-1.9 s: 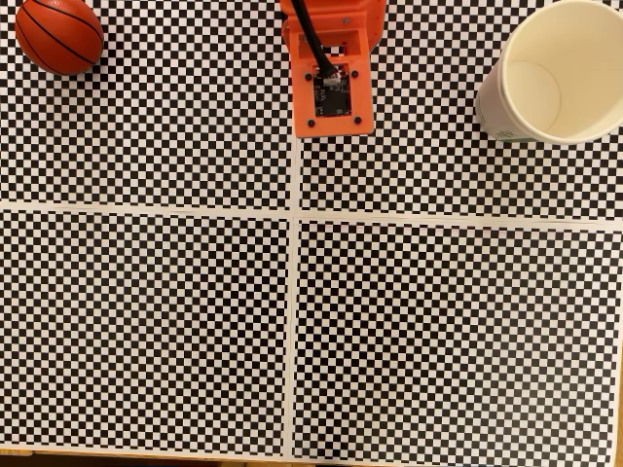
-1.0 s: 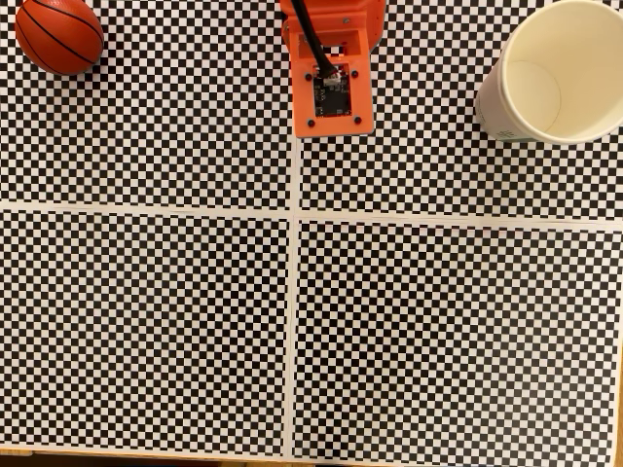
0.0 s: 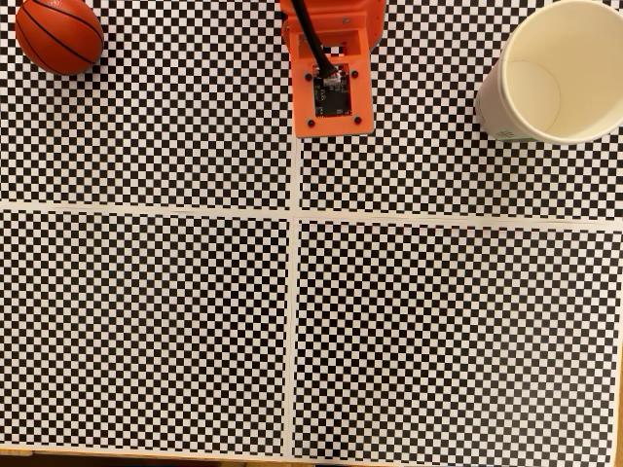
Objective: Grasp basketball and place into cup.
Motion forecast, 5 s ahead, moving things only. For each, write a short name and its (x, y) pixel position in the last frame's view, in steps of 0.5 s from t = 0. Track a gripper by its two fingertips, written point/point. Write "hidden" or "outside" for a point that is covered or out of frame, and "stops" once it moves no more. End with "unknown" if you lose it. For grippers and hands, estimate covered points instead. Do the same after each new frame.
orange robot gripper: (317, 110)/(337, 110) (317, 110)/(337, 110) (325, 111)/(345, 109) (335, 112)/(354, 109) (308, 123)/(329, 123) (272, 146)/(294, 149) (199, 148)/(221, 159) (151, 89)/(171, 103) (110, 48)/(144, 60) (69, 8)/(117, 16) (43, 7)/(105, 36)

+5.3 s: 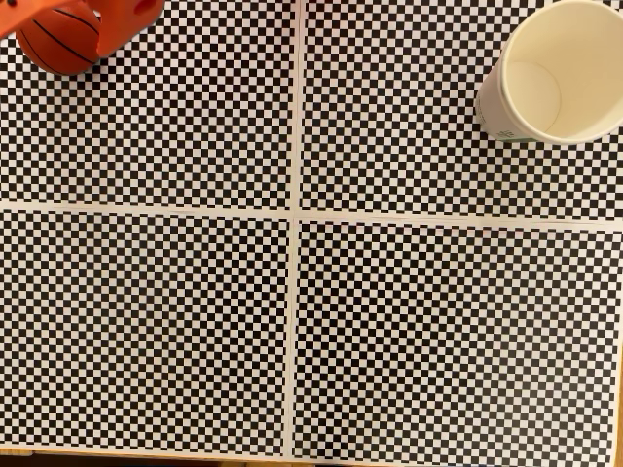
small orange basketball: (59, 34) (59, 34) (59, 34) (59, 34) (60, 35) (62, 43) (68, 49) (66, 42) (65, 35) (73, 37) (84, 41)
orange robot gripper: (29, 12)/(100, 57) (26, 23)/(96, 78) (24, 23)/(89, 83) (22, 25)/(81, 86) (18, 27)/(71, 89) (15, 32)/(54, 87) (15, 40)/(42, 87) (18, 35)/(51, 83) (22, 30)/(60, 80) (32, 36)/(69, 80) (45, 44)/(79, 82)

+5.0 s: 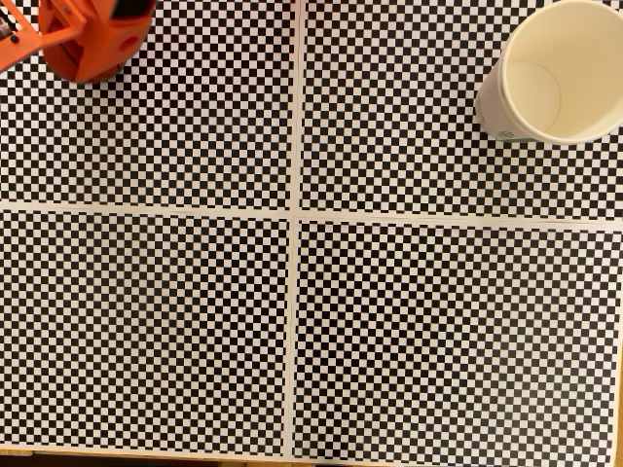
small orange basketball: (84, 41) (108, 90) (139, 107) (188, 117) (285, 137) (333, 117) (423, 75) (504, 40) (565, 15) (599, 8) (597, 28)
orange robot gripper: (45, 44)/(79, 82) (65, 100)/(104, 131) (92, 121)/(138, 149) (134, 141)/(195, 162) (237, 163)/(314, 178) (289, 159)/(370, 163) (393, 139)/(477, 117) (492, 103)/(553, 65) (568, 73)/(597, 27) (611, 65)/(621, 16) (608, 88)/(621, 40)

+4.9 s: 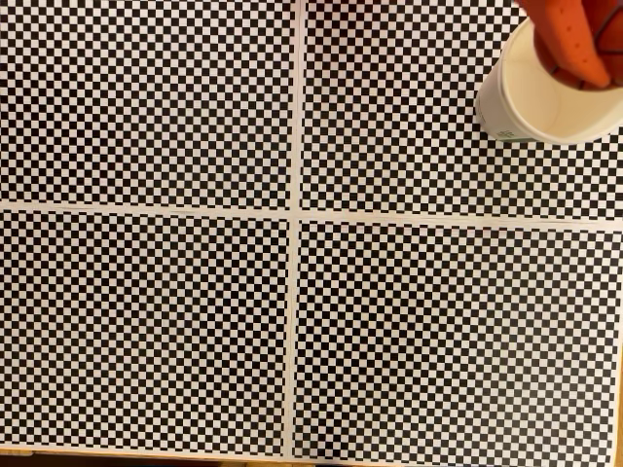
small orange basketball: (597, 25) (601, 41) (583, 57) (564, 73) (550, 85) stops
orange robot gripper: (606, 86)/(621, 37) (614, 99)/(621, 51) (610, 101)/(621, 48) (607, 103)/(621, 46) (577, 107)/(598, 52) (445, 125)/(472, 95) (314, 142)/(346, 138) (268, 162)/(296, 165) (287, 154)/(310, 155) (304, 125)/(325, 125) (309, 111)/(329, 111)

